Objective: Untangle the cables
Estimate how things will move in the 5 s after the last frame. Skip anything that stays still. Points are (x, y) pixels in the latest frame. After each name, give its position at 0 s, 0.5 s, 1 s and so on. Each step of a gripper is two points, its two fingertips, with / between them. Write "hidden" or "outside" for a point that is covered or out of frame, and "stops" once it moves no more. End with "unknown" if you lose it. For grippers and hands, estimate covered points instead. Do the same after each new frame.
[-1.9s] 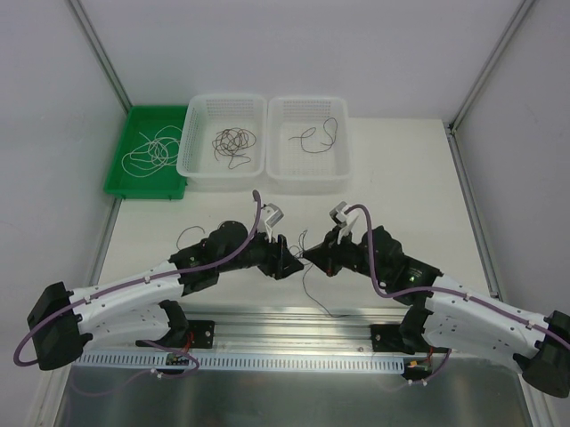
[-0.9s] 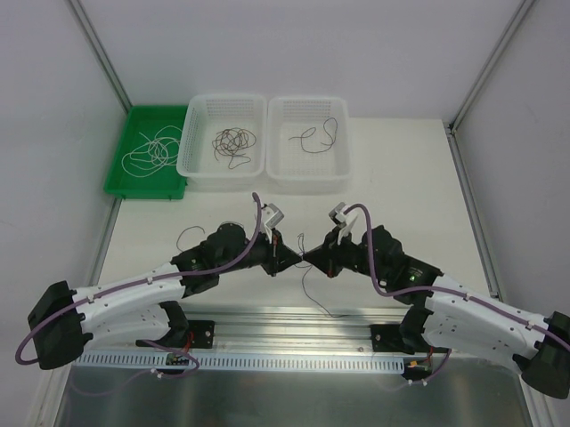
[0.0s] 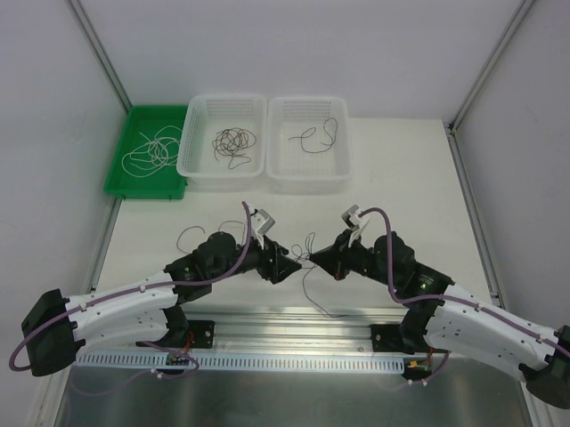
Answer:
thin dark purple cable: (312, 270) (311, 272) (311, 273) (310, 274) (310, 276) (314, 276) (329, 266) (328, 275) (323, 282) stops
thin dark brown cable: (242, 243) (242, 244) (249, 258) (252, 265) stops
robot's left gripper: (289, 251)/(301, 263) (292, 251)/(301, 272) (297, 263)/(298, 264) (296, 263)/(296, 264) (294, 268)/(294, 269) (290, 272)/(290, 273) (282, 266)/(282, 267) (281, 269)/(281, 270) (288, 266)/(289, 267) stops
robot's right gripper: (310, 256)/(310, 256) (305, 261)/(305, 261) (306, 263)/(309, 259) (309, 262)/(311, 261) (316, 259)/(316, 259) (329, 254)/(329, 254) (355, 242)/(355, 242) (345, 245)/(356, 241) (311, 264)/(320, 254) (295, 257)/(304, 246) (296, 263)/(303, 253)

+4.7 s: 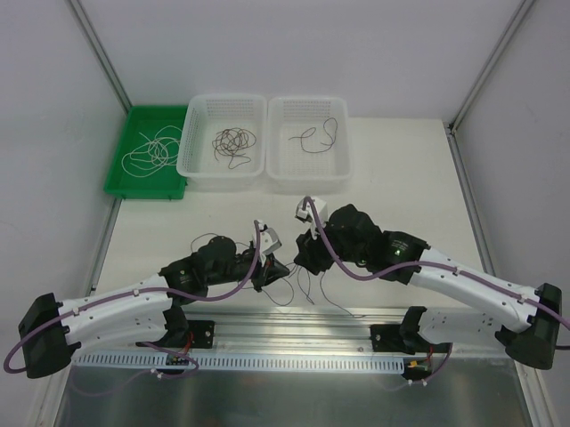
thin dark purple cable: (322, 286) (322, 284) (322, 283) (322, 283) (322, 285) (322, 288) (323, 291) (329, 284) (350, 255) (351, 202) (337, 118)
thin dark brown cable: (252, 270) (253, 268) (253, 266) (254, 264) (255, 265) (255, 267) (255, 269) (254, 267) (246, 253) (242, 252) (247, 268)
robot's left gripper: (290, 271)/(290, 271) (289, 270)/(289, 270) (284, 261)/(292, 277) (284, 255)/(295, 274) (281, 245)/(290, 266) (287, 260)/(291, 283) (292, 268)/(292, 278) (288, 260)/(288, 261) (243, 236)/(244, 237) (255, 239)/(255, 240) (255, 271)/(255, 272)
robot's right gripper: (295, 260)/(303, 249) (297, 264)/(302, 258) (302, 260)/(302, 260) (303, 260)/(303, 260) (305, 267)/(305, 267) (304, 275)/(304, 275) (302, 281)/(302, 281) (317, 265)/(317, 265) (368, 222)/(368, 222) (358, 124)/(358, 124) (352, 33)/(352, 33)

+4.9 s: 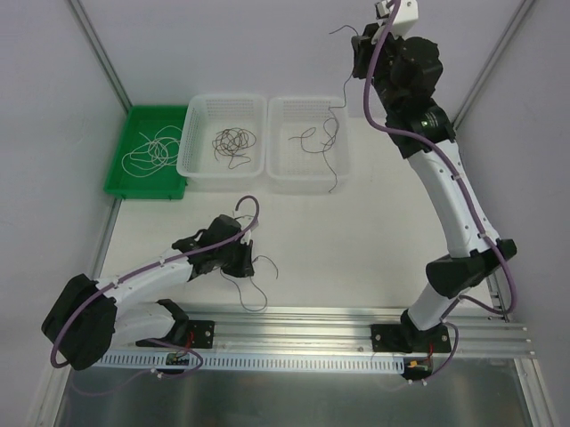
thin dark purple cable: (339, 107) (327, 165) (327, 169) (326, 169) (326, 167) (325, 161) (318, 154) (312, 149) stops
thin dark brown cable: (247, 269) (249, 268) (252, 268) (253, 269) (254, 270) (255, 270) (259, 272) (262, 274) stops
robot's left gripper: (253, 272)/(254, 272) (258, 272)/(259, 272) (261, 271)/(262, 271) (264, 272)/(264, 272) (264, 273)/(264, 273) (265, 273)/(265, 273) (271, 270)/(271, 271) (274, 263)/(275, 263) (276, 261)/(276, 262) (277, 262)/(277, 262) (278, 265)/(279, 266)
robot's right gripper: (356, 38)/(356, 38) (319, 105)/(333, 102) (336, 140)/(359, 134) (349, 187)/(366, 180) (350, 188)/(351, 187) (345, 162)/(345, 162) (322, 155)/(334, 151) (316, 235)/(326, 228) (305, 249)/(312, 243) (299, 255)/(303, 251) (298, 258)/(298, 258)

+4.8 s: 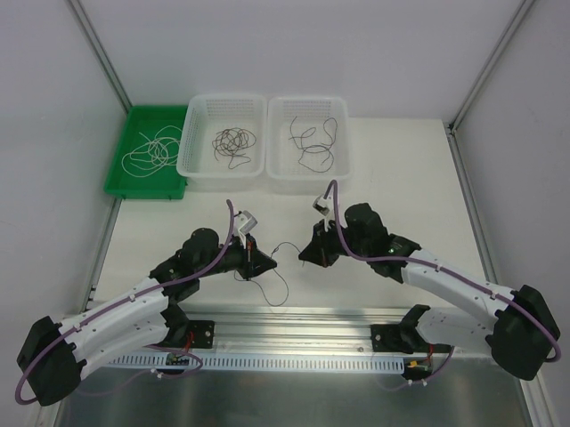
thin dark brown cable: (265, 271) (266, 276) (266, 279) (266, 282) (265, 285) (264, 289) (265, 291) (265, 292) (264, 294) (263, 292) (264, 285)
robot's left gripper: (277, 262)/(277, 262) (282, 269)/(282, 269) (276, 270)/(276, 271) (276, 278)/(276, 279) (267, 271)/(267, 271) (274, 283)/(274, 284) (277, 286)/(277, 287) (277, 287)/(278, 288) (279, 290)/(279, 290) (280, 288)/(280, 289) (273, 271)/(277, 288)
robot's right gripper: (299, 256)/(299, 256) (297, 261)/(297, 261) (307, 269)/(307, 269) (304, 276)/(304, 276) (308, 283)/(309, 281) (305, 282)/(308, 264) (292, 272)/(292, 267) (288, 280)/(288, 280) (286, 284)/(286, 284) (278, 276)/(278, 276) (276, 280)/(276, 280)

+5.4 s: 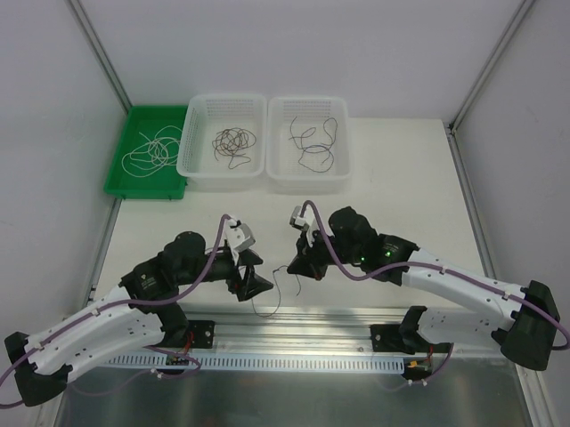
robot's left gripper: (264, 261)/(274, 284) (273, 252)/(282, 275) (280, 258)/(281, 260) (285, 259)/(285, 259) (288, 260)/(288, 261) (288, 261)/(289, 262) (287, 261)/(287, 262) (286, 260)/(287, 260) (286, 258)/(287, 258) (286, 258)/(287, 258) (289, 263)/(290, 264)
robot's right gripper: (288, 270)/(288, 270) (293, 267)/(293, 267) (292, 266)/(292, 266) (293, 267)/(300, 259) (298, 253)/(302, 249) (287, 258)/(290, 255) (286, 258)/(286, 257) (289, 257)/(294, 252) (287, 257)/(289, 255) stops

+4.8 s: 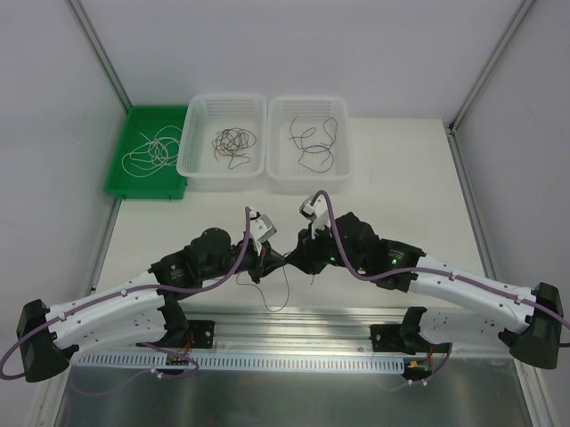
thin dark brown cable: (267, 278) (270, 277) (274, 277) (276, 277) (275, 278) (275, 275) (277, 271) (283, 267) (279, 272) (276, 276) (275, 275)
robot's left gripper: (287, 260)/(288, 261) (290, 263)/(290, 264) (279, 252)/(286, 267) (286, 254)/(293, 269) (296, 254)/(301, 265) (300, 262)/(300, 263) (293, 253)/(293, 254) (290, 258)/(290, 258) (295, 249)/(303, 266) (303, 254)/(307, 265) (301, 257)/(301, 258)
robot's right gripper: (286, 258)/(289, 255) (287, 256)/(288, 255) (297, 254)/(297, 254) (301, 256)/(301, 256) (299, 260)/(299, 260) (299, 258)/(299, 258) (300, 251)/(300, 251) (327, 240)/(327, 240) (311, 247)/(311, 247) (304, 254)/(304, 254) (303, 253)/(303, 253)

